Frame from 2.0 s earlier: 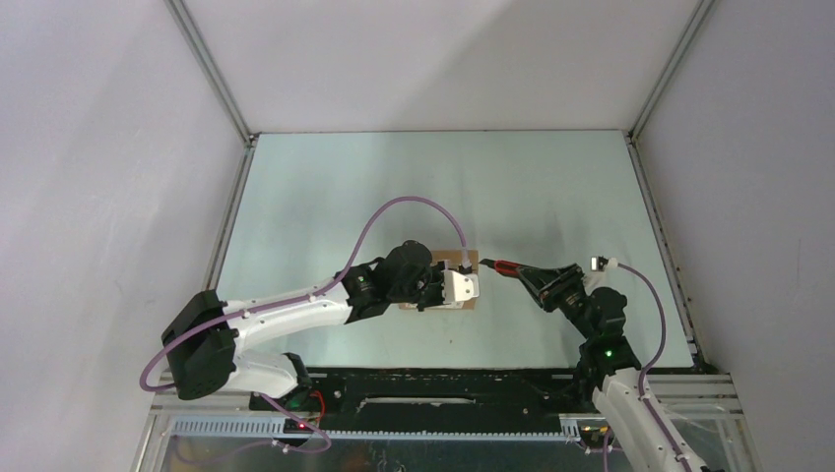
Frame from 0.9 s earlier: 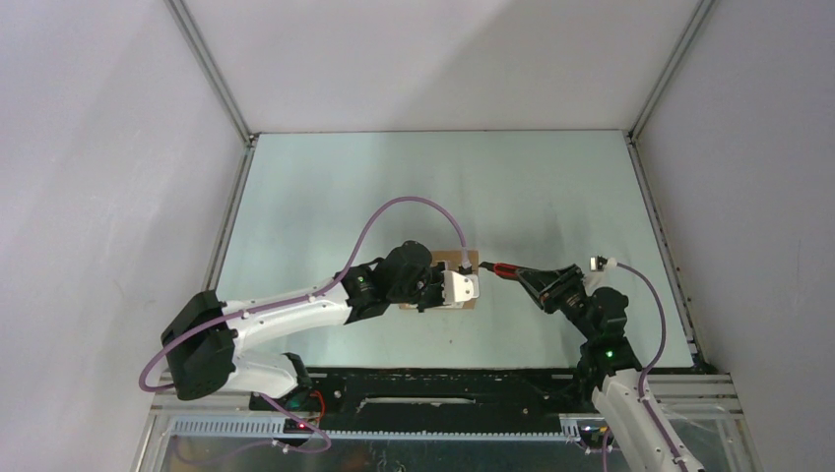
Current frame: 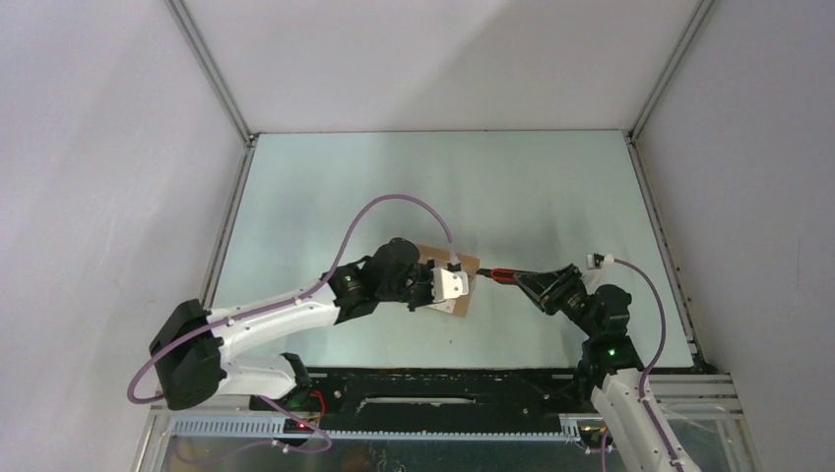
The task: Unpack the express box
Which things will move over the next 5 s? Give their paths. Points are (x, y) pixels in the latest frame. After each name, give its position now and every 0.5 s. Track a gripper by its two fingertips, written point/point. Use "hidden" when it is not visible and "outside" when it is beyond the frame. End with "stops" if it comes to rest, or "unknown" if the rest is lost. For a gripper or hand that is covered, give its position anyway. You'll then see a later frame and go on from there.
brown cardboard box: (438, 280) (437, 280) (436, 280) (435, 280) (429, 279) (423, 278) stops
red and black utility knife: (506, 276) (504, 284) (507, 283) (513, 281) (505, 277) (495, 271) (492, 265) (490, 271) (488, 280) stops
robot's left gripper: (445, 289)/(445, 289) (441, 289)/(441, 289) (425, 261)/(448, 282) (382, 282)/(414, 265) (376, 280)/(408, 258) (386, 273)/(416, 249) (393, 288)/(420, 262) (401, 288)/(421, 262) (402, 289)/(420, 264) stops
robot's right gripper: (515, 275)/(515, 279) (513, 284)/(514, 287) (515, 282)/(516, 285) (519, 282)/(520, 286) (517, 277)/(520, 280) (492, 267)/(495, 269) (488, 266)/(491, 269) (498, 266)/(500, 268) (494, 282)/(496, 286) (494, 277)/(495, 281) (494, 274)/(495, 277)

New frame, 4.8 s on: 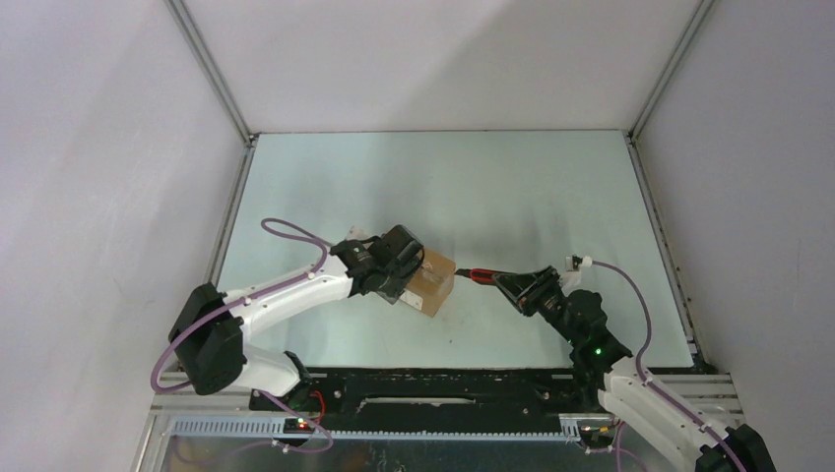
brown cardboard box: (417, 276) (417, 276) (417, 276) (417, 278) (417, 279) (416, 280) (414, 280) (411, 280) (407, 279) stops
red and black utility knife: (487, 278) (485, 276) (484, 274) (484, 277) (482, 280) (479, 280) (477, 280) (474, 279) (471, 279) stops
robot's right gripper: (494, 275)/(495, 279) (492, 274)/(493, 277) (491, 272)/(492, 276) (490, 275)/(491, 278) (484, 279)/(486, 281) (479, 281)/(480, 283) (479, 280)/(480, 282) (476, 280)/(477, 282) (469, 278)/(471, 280) (473, 279)/(475, 281) (464, 280)/(466, 281)

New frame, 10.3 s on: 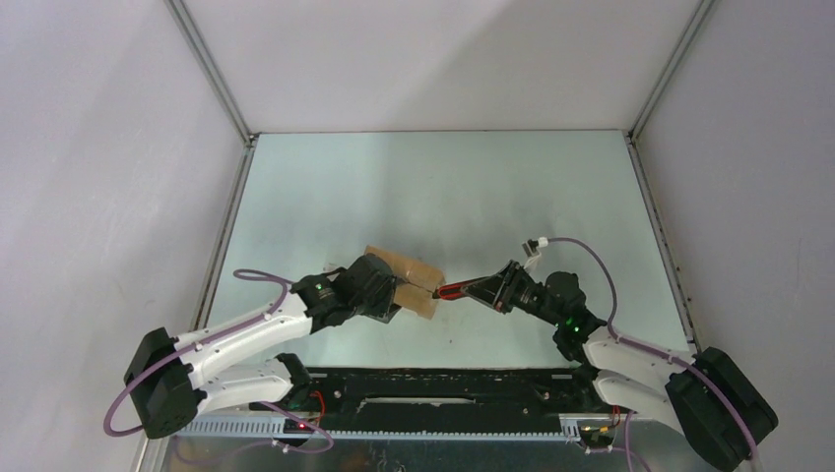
brown cardboard box: (402, 282) (401, 282) (400, 282) (399, 282) (398, 282) (402, 276) (402, 274) (399, 273) (400, 270) (421, 272) (420, 271)
red and black utility knife: (462, 289) (462, 290) (457, 293) (454, 297) (455, 300) (464, 308) (460, 315) (448, 320) (449, 302) (467, 265) (480, 265)
robot's left gripper: (399, 302)/(404, 281) (399, 302)/(404, 281) (396, 303)/(401, 282) (396, 303)/(402, 283) (394, 302)/(400, 282) (391, 298)/(400, 272) (331, 290)/(353, 257) (340, 263)/(363, 236) (361, 252)/(382, 234) (373, 301)/(395, 284) (365, 304)/(391, 283)
robot's right gripper: (461, 288)/(463, 290) (464, 288)/(466, 289) (456, 293)/(458, 295) (463, 293)/(465, 294) (456, 300)/(459, 301) (469, 303)/(472, 304) (465, 317)/(468, 318) (449, 314)/(453, 315) (450, 300)/(454, 301) (469, 263)/(473, 266) (463, 244)/(468, 246)

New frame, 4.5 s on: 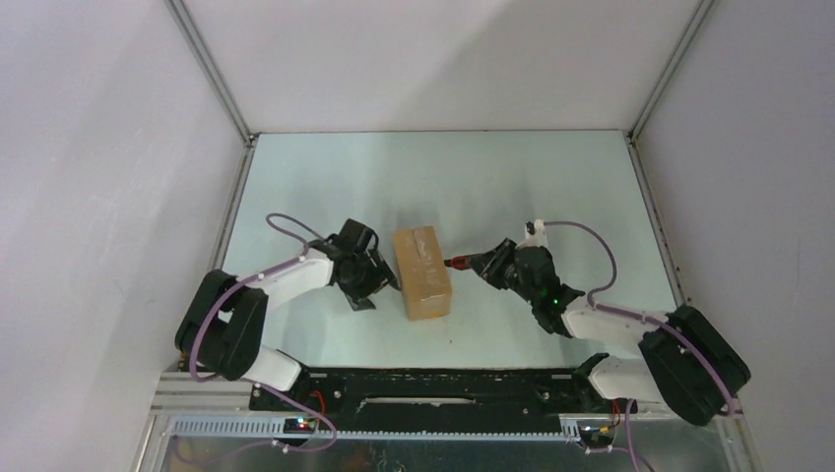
brown cardboard box: (423, 272) (420, 271) (417, 269) (417, 270) (416, 271) (405, 274) (398, 277) stops
red and black utility knife: (468, 262) (481, 266) (494, 269) (490, 286) (483, 285) (472, 275) (465, 271) (463, 273) (461, 274) stops
robot's left gripper: (375, 305)/(398, 288) (361, 303)/(388, 283) (361, 285)/(395, 263) (381, 280)/(414, 258) (396, 284)/(426, 261) (389, 287)/(420, 262) (391, 295)/(416, 267) (383, 302)/(400, 279) (378, 300)/(398, 272) (383, 292)/(394, 276) (385, 294)/(395, 278)
robot's right gripper: (468, 259)/(472, 262) (466, 244)/(470, 246) (497, 257)/(501, 260) (494, 285)/(499, 287) (482, 290)/(487, 292) (472, 262)/(477, 264) (459, 278)/(464, 279) (464, 271)/(469, 273) (465, 271)/(470, 272) (471, 271)/(475, 272) (462, 270)/(464, 272)

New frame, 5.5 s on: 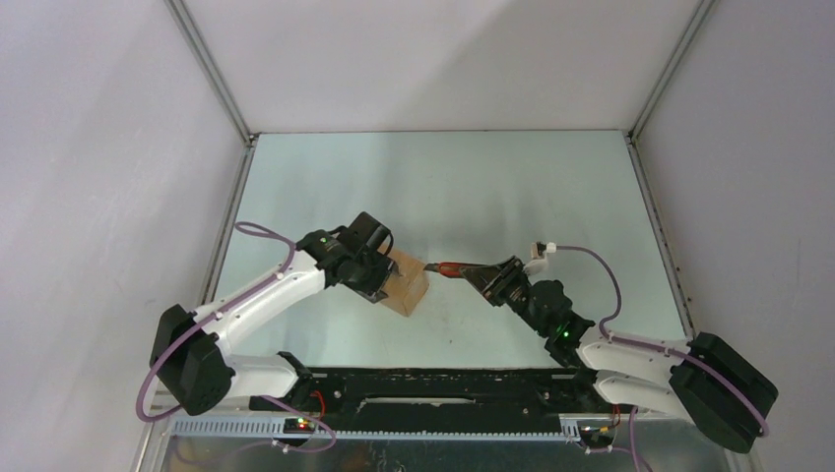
brown cardboard box: (393, 276) (392, 273) (398, 264) (413, 258) (435, 259) (434, 268) (426, 269) (402, 272) (403, 286) stops
red and black utility knife: (455, 270) (456, 266) (460, 259) (464, 253) (463, 252) (463, 256) (463, 260) (462, 283) (461, 308) (463, 298) (458, 289)
robot's left gripper: (388, 293)/(397, 276) (393, 291)/(400, 274) (402, 284)/(407, 266) (415, 276)/(418, 259) (416, 277)/(420, 259) (407, 282)/(414, 265) (402, 280)/(412, 265) (383, 283)/(398, 272) (362, 278)/(391, 267) (349, 273)/(380, 252) (382, 255)/(413, 238)
robot's right gripper: (461, 268)/(463, 271) (461, 264)/(463, 267) (466, 256)/(467, 259) (475, 251)/(476, 253) (470, 252)/(472, 253) (468, 258)/(471, 259) (466, 260)/(469, 261) (465, 284)/(469, 284) (462, 306)/(467, 304) (461, 298)/(467, 295) (455, 291)/(461, 287)

